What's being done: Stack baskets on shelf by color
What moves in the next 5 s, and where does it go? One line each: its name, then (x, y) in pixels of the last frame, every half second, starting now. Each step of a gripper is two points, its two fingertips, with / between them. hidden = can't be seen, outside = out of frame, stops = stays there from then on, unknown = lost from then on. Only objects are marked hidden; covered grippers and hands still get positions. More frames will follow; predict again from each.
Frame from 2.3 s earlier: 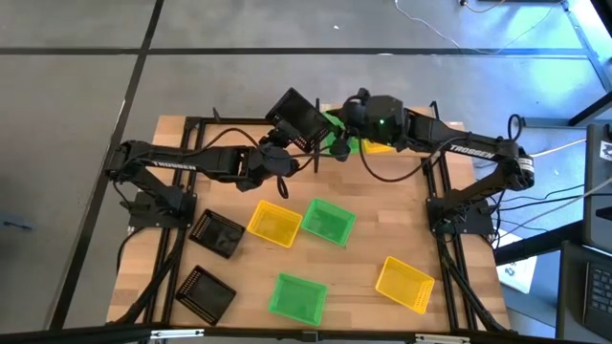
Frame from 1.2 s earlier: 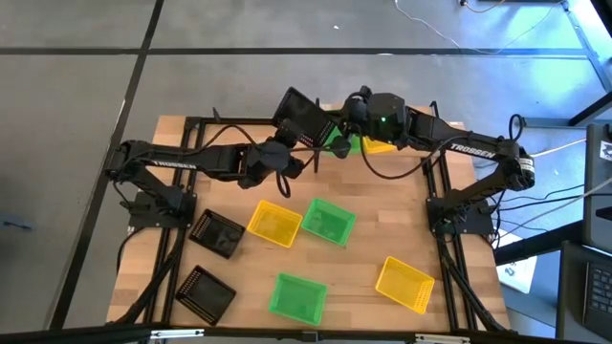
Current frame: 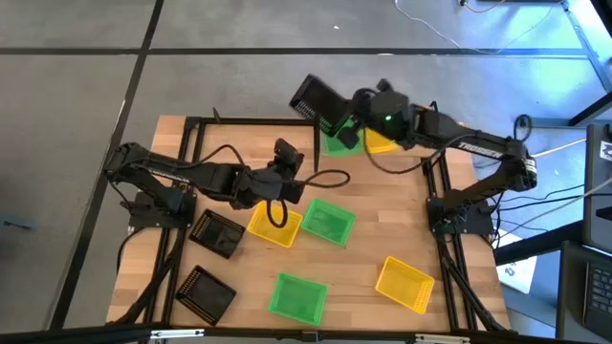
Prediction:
black basket: (321, 104) (390, 97) (430, 107) (433, 118) (425, 123) (419, 125) stops
robot's left gripper: (305, 154)/(304, 156) (294, 139)/(295, 142) (299, 130)/(300, 134) (306, 133)/(307, 138) (307, 130)/(308, 134) (306, 130)/(307, 135) (306, 130)/(307, 135) (306, 130)/(307, 135) (305, 127)/(306, 132) (292, 145)/(293, 149) (292, 148)/(293, 151)
robot's right gripper: (345, 102)/(345, 101) (419, 92)/(419, 92) (455, 113)/(455, 113) (450, 130)/(450, 130) (447, 132)/(447, 132) (441, 130)/(441, 130) (438, 129)/(438, 129) (437, 129)/(439, 129) (441, 120)/(446, 120) (428, 151)/(429, 146) (431, 161)/(430, 155)

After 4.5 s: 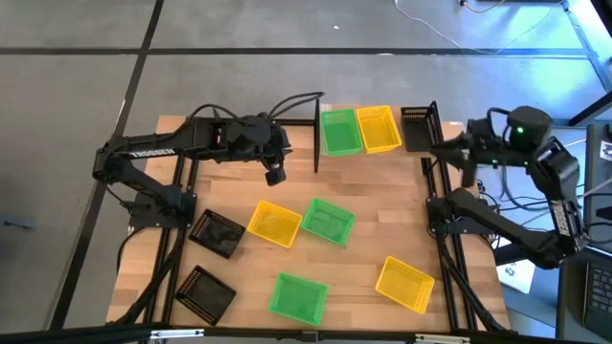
green basket: (328, 222) (328, 222) (328, 222) (328, 222) (328, 222) (328, 222) (328, 222) (328, 222) (327, 222) (327, 217) (320, 207)
robot's left gripper: (292, 145)/(293, 149) (292, 148)/(293, 151) (292, 148)/(293, 151) (283, 165)/(283, 169) (273, 195)/(272, 199) (273, 194)/(273, 198) (274, 194)/(273, 198) (274, 194)/(273, 198) (274, 194)/(273, 198) (274, 194)/(273, 198) (276, 189)/(276, 193)
robot's right gripper: (428, 151)/(429, 146) (431, 161)/(430, 155) (407, 154)/(405, 148) (390, 182)/(388, 176) (390, 210)/(389, 205) (362, 222)/(360, 217) (355, 231)/(352, 227) (350, 234)/(346, 231) (349, 233)/(345, 229) (345, 232)/(344, 231) (340, 228)/(340, 228)

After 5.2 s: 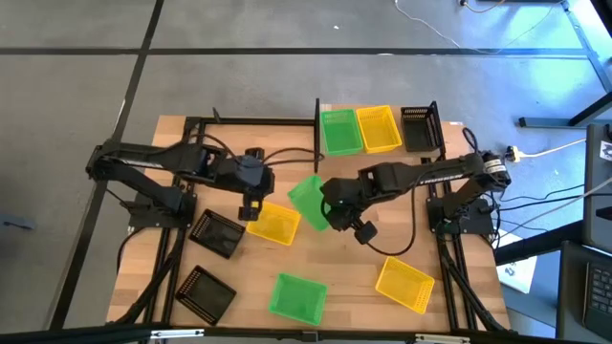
green basket: (315, 203) (322, 156) (337, 125) (339, 123) (339, 123) (338, 121) (338, 121) (338, 119) (340, 121) (343, 124) (343, 126)
robot's left gripper: (276, 187)/(275, 191) (273, 172)/(273, 177) (274, 171)/(274, 175) (275, 164)/(276, 168) stops
robot's right gripper: (333, 223)/(333, 223) (334, 181)/(334, 181) (347, 143)/(347, 143) (346, 145)/(346, 145) (347, 145)/(346, 141) (349, 139)/(349, 138) (349, 138)/(349, 138) (353, 136)/(352, 136) (355, 138)/(355, 137) (356, 135)/(355, 130) (352, 140)/(351, 135)

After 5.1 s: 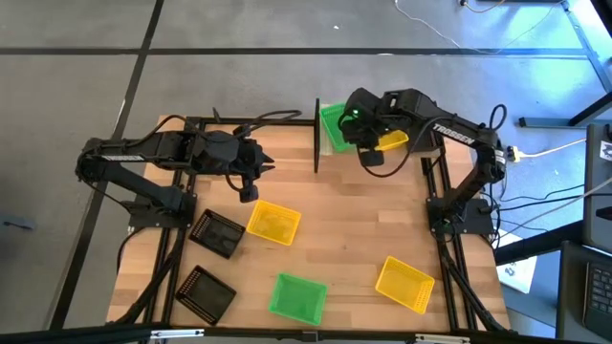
yellow basket: (274, 223) (274, 223) (274, 223) (274, 223) (274, 223) (274, 223) (294, 222) (331, 167) (336, 125) stops
robot's left gripper: (275, 162)/(276, 166) (268, 178)/(268, 182) (271, 193)/(271, 196) (275, 202)/(275, 205) (276, 204)/(276, 207) (275, 206)/(275, 209) (291, 207)/(291, 207) (316, 155)/(316, 155) (316, 116)/(316, 116) stops
robot's right gripper: (355, 142)/(355, 136) (362, 184)/(360, 179) (366, 188)/(363, 183) (369, 187)/(366, 182) (369, 187)/(367, 182) (370, 187)/(368, 182) (378, 181)/(376, 176) (396, 153)/(396, 148) (374, 137)/(375, 131) (355, 125)/(358, 120) (354, 117)/(357, 112)

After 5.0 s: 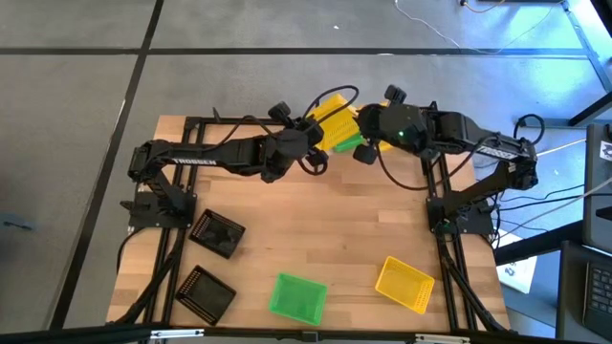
yellow basket: (335, 122) (336, 124) (337, 126) (339, 127) (350, 123) (376, 119) (387, 120) (391, 123) (390, 124) (389, 124) (384, 127)
robot's left gripper: (315, 114)/(315, 114) (317, 117)/(317, 117) (319, 117)/(321, 120) (320, 126)/(324, 131) (318, 137)/(322, 142) (311, 131)/(315, 137) stops
robot's right gripper: (354, 117)/(357, 112) (352, 114)/(354, 109) (353, 112)/(353, 111) (357, 110)/(357, 110) (367, 103)/(367, 103) (387, 93)/(387, 93) (394, 95)/(394, 95) (392, 100)/(392, 100) (391, 100)/(391, 98) (392, 99)/(392, 98) (390, 94)/(390, 89)

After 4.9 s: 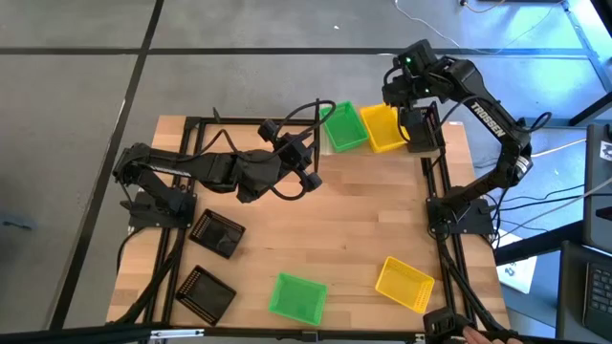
black basket: (217, 233) (217, 233) (217, 233) (217, 233) (217, 233) (217, 233) (233, 225) (264, 210) (301, 194) (323, 202) (324, 205)
robot's left gripper: (313, 132)/(317, 137) (306, 137)/(310, 142) (258, 185)/(262, 189) (245, 236)/(250, 238) (239, 239)/(243, 241) (238, 239)/(242, 242) (241, 240)/(243, 241) (276, 221)/(276, 221) (315, 206)/(315, 206) (328, 221)/(328, 221) (329, 219)/(330, 223)
robot's right gripper: (391, 97)/(390, 92) (394, 124)/(393, 119) (400, 161)/(399, 157) (401, 181)/(399, 176) (398, 182)/(396, 177) stops

